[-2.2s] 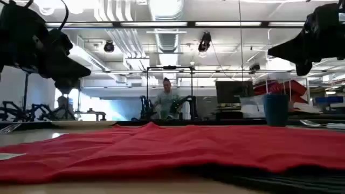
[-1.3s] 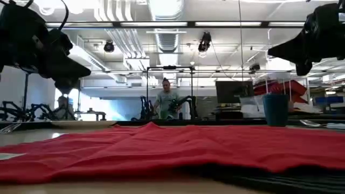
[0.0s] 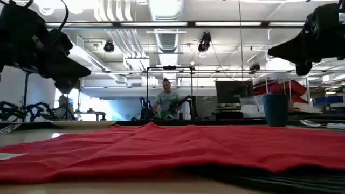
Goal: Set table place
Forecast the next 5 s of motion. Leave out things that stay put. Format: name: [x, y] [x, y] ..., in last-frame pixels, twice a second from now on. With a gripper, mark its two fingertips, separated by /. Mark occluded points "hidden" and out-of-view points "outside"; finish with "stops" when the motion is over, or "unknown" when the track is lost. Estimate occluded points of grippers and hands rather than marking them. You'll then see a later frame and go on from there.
left gripper: [91, 72]/[90, 73] [91, 72]/[90, 73] [91, 72]/[90, 73] [91, 72]/[90, 73] [91, 72]/[90, 73] [91, 71]/[91, 72] [95, 64]/[95, 65] [97, 60]/[97, 62] outside outside [132, 34]/[133, 33]

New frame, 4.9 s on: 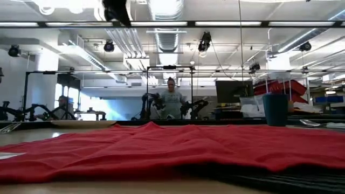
left gripper: [129, 26]/[130, 26] [143, 64]/[144, 64] [133, 92]/[135, 91] [125, 102]/[128, 102] [122, 111]/[125, 110] [115, 122]/[118, 120] [117, 125]/[121, 124] [121, 124]/[124, 123] [123, 122]/[125, 122] stops
right gripper: outside [237, 51]/[239, 52] [232, 78]/[234, 79] [230, 85]/[233, 86] [231, 95]/[234, 96] [230, 96]/[234, 98] [231, 98]/[235, 101] [237, 105]/[242, 108] [247, 115]/[252, 117] [256, 123]/[261, 125] [257, 123]/[262, 125]

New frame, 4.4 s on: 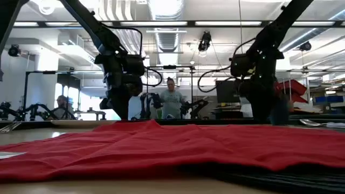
red cloth napkin: [181, 148] [181, 148] [181, 148] [181, 147] [181, 146] [181, 144] [181, 140] [182, 137] [182, 133] [183, 125] [184, 119]
left gripper: [124, 121]/[126, 121] [124, 121]/[126, 121] [124, 121]/[126, 121] [124, 121]/[126, 121] [124, 117]/[126, 116] [122, 105]/[124, 105] [118, 92]/[120, 91] [117, 88]/[119, 87] [112, 79]/[115, 78] [108, 66]/[111, 65] [99, 45]/[102, 45]
right gripper: [256, 122]/[261, 124] [257, 123]/[262, 125] [258, 124]/[263, 126] [256, 124]/[260, 125] [255, 118]/[258, 119] [257, 107]/[260, 107] [260, 94]/[263, 94] [264, 80]/[266, 80] [271, 71]/[274, 72] [280, 53]/[283, 54] [293, 40]/[297, 41]

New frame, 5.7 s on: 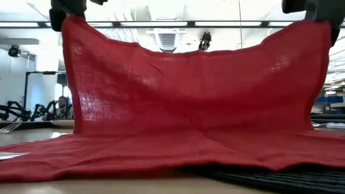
red cloth napkin: [184, 109] [183, 105] [180, 113] [177, 122] [175, 131] [174, 141] [172, 150] stops
left gripper: [77, 18]/[81, 18] [58, 7]/[64, 7] [41, 30]/[47, 31] [23, 54]/[29, 54] [26, 71]/[32, 71] [41, 85]/[47, 82] [57, 99]/[63, 94] [113, 107]/[116, 105] [95, 110]/[99, 110] [86, 121]/[89, 121] [74, 131]/[78, 131]
right gripper: [316, 22]/[322, 22] [331, 11]/[337, 11] outside outside outside outside outside [279, 76]/[285, 91] [300, 110]/[305, 113] [306, 122]/[311, 124] [307, 130]/[312, 132]

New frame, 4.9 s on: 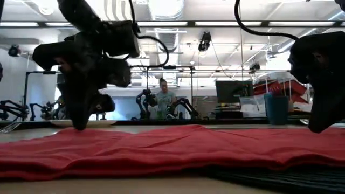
red cloth napkin: [172, 150] [163, 150] [154, 150] [148, 150] [144, 150] [143, 150] [142, 151] [141, 151] [141, 151] [142, 153] [150, 158]
black woven placemat: [296, 156] [293, 152] [289, 148] [285, 144] [282, 142] [280, 141] [280, 141] [280, 141] [280, 141] [277, 141] [270, 143]
left gripper: [78, 130]/[82, 130] [60, 136]/[64, 136] [54, 135]/[58, 135] [58, 133]/[62, 132] [66, 137]/[70, 136] [91, 135]/[95, 134] [126, 127]/[129, 126] [160, 119]/[163, 118] [172, 118]/[174, 117] [158, 126]/[161, 125] [147, 128]/[150, 127]
right gripper: [311, 130]/[316, 133] [290, 130]/[296, 131] [274, 129]/[279, 130] [264, 128]/[269, 129] [254, 128]/[259, 128] [258, 125]/[263, 126] [271, 121]/[275, 122] [283, 117]/[288, 118] [292, 118]/[297, 120] [296, 124]/[301, 126] [289, 126]/[294, 128]

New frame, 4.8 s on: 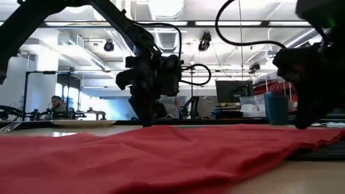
red cloth napkin: [143, 157] [161, 159] [175, 160] [181, 159] [186, 158] [211, 156] [248, 153] [248, 153] [248, 153] [245, 153] [219, 156]
black woven placemat: [272, 142] [265, 143] [258, 144] [251, 144] [243, 144] [254, 144] [278, 144] [278, 144] [278, 144] [274, 144] [253, 146]
left gripper: [146, 127]/[149, 127] [147, 128]/[151, 128] [147, 128]/[151, 128] [145, 127]/[149, 126] [142, 125]/[146, 125] [151, 115]/[154, 114] [167, 100]/[169, 99] [188, 105]/[190, 104] [195, 116]/[197, 115] [187, 127]/[190, 126] [156, 130]/[159, 130]
right gripper: [296, 128]/[302, 129] [277, 124]/[282, 126] [265, 123]/[270, 125] [264, 125]/[269, 126] [262, 127]/[268, 128] [257, 116]/[262, 118] [249, 98]/[253, 99] [281, 106]/[285, 108] [290, 106]/[294, 108] [288, 105]/[292, 107] [287, 105]/[292, 106]

